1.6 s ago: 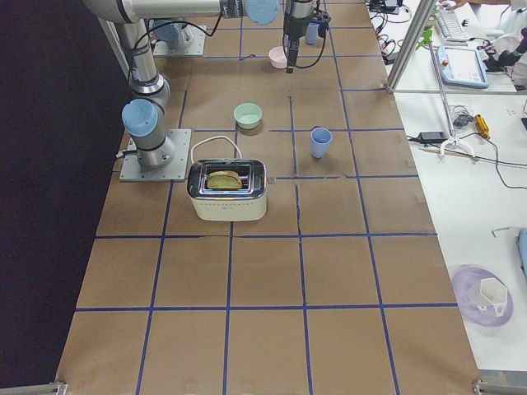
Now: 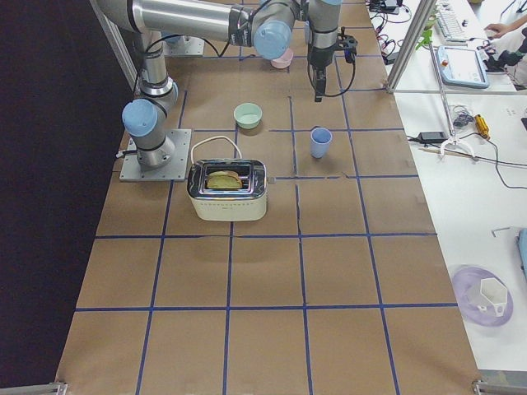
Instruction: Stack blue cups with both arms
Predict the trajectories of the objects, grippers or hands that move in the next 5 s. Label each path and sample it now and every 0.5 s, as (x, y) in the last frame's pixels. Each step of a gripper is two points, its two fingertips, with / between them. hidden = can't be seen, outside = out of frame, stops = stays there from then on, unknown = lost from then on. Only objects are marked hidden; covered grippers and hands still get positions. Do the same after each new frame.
blue cup: (320, 142) (320, 142) (320, 143) (319, 143) (318, 143) (317, 143) (318, 133) (320, 111) (319, 103) stops
blue cup: (312, 30) (312, 30) (312, 30) (312, 30) (313, 30) (314, 29) (316, 35) (319, 51) (318, 66) (316, 80) (317, 80)
right gripper: (318, 102)/(318, 98) (326, 126)/(326, 122) (327, 141)/(327, 135) (325, 148)/(324, 143) (323, 151)/(323, 146) (322, 149)/(322, 146) (323, 138)/(323, 136) (325, 115)/(325, 112) (323, 105)/(323, 103) stops
left gripper: outside outside outside (316, 35)/(316, 31) (317, 34)/(317, 30) (317, 32)/(317, 29) (319, 37)/(319, 35) (321, 53)/(321, 50) (319, 66)/(319, 63) (316, 78)/(316, 75) (315, 78)/(315, 74)

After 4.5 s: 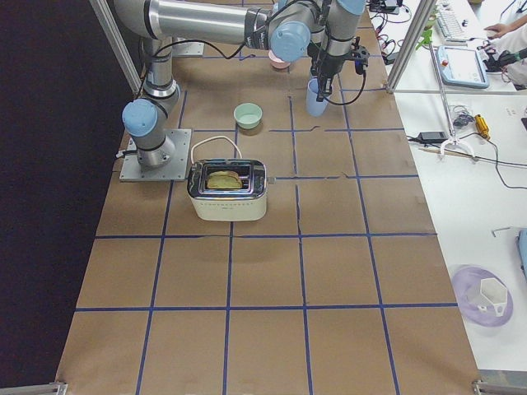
blue cup: (316, 100) (319, 100) (324, 87) (329, 72) (329, 64) (323, 63) (320, 63) (318, 66) (317, 69) stops
right gripper: (320, 101)/(320, 99) (323, 101)/(323, 99) (326, 87)/(326, 85) (329, 73)/(329, 70) (327, 65)/(327, 62) (322, 62)/(322, 60) (318, 62)/(318, 60) (317, 65)/(317, 62) stops

